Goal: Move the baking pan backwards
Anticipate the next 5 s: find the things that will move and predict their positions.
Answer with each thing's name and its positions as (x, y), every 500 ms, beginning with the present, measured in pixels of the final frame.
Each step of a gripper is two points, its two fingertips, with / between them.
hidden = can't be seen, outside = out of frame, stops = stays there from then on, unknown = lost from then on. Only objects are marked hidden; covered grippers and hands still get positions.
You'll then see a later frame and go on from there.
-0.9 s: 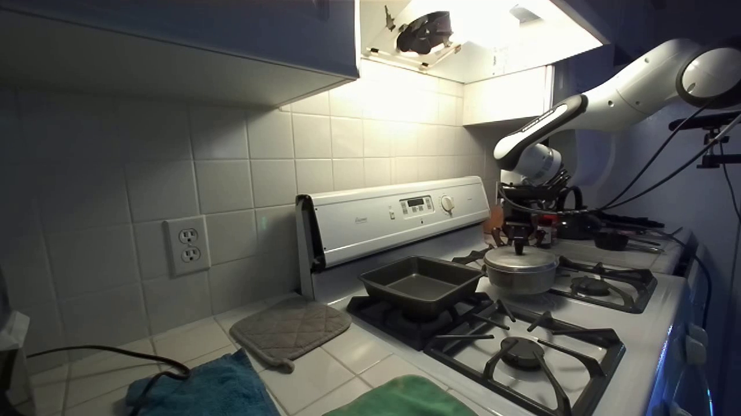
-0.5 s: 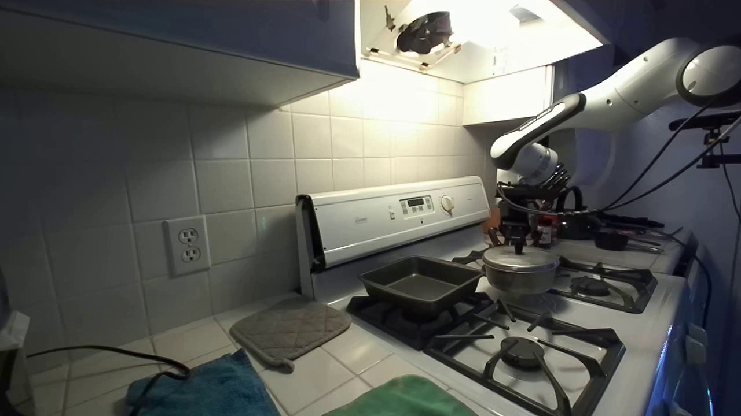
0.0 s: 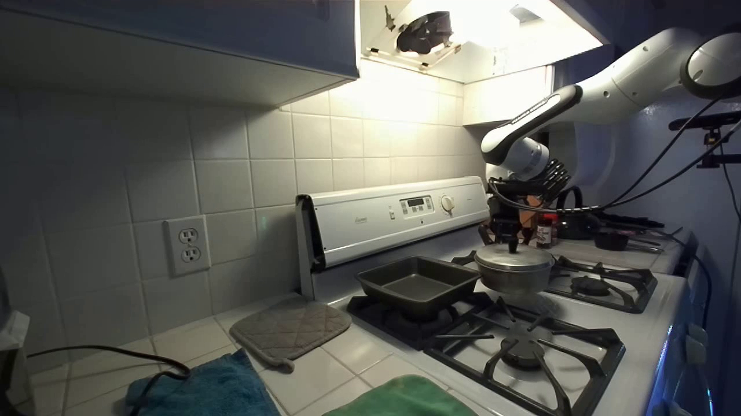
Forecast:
silver pot with lid: (514, 270) (521, 275) (528, 280) (528, 291) (527, 303) (530, 306) (530, 307) (533, 309) (536, 311) stops
gripper: (517, 265)/(503, 264) (519, 267)/(504, 266) (527, 275)/(511, 275) (527, 281)/(510, 282) (520, 291)/(504, 291) (521, 294)/(504, 294) (519, 295)/(502, 295) (519, 295)/(502, 295) (522, 298)/(506, 298) (525, 301)/(508, 301) (530, 299)/(503, 299)

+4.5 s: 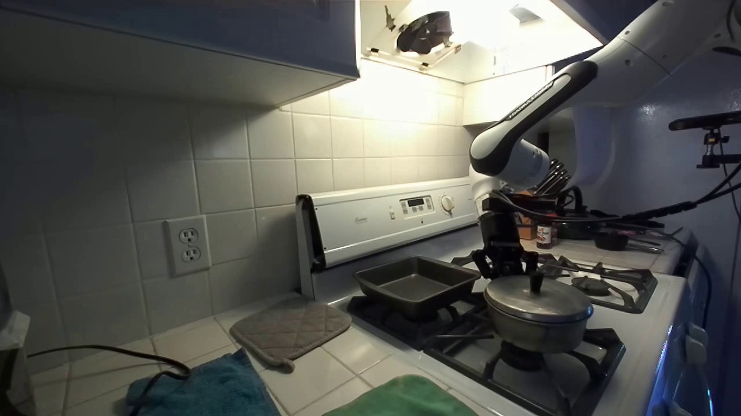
gripper: (525, 301)/(508, 301) (529, 299)/(503, 299) (535, 295)/(495, 294) (532, 284)/(492, 282) (530, 269)/(493, 265) (559, 258)/(525, 260) (587, 253)/(554, 259) (607, 249)/(577, 254) (608, 242)/(587, 246) (600, 232)/(587, 233) (591, 224)/(583, 225)

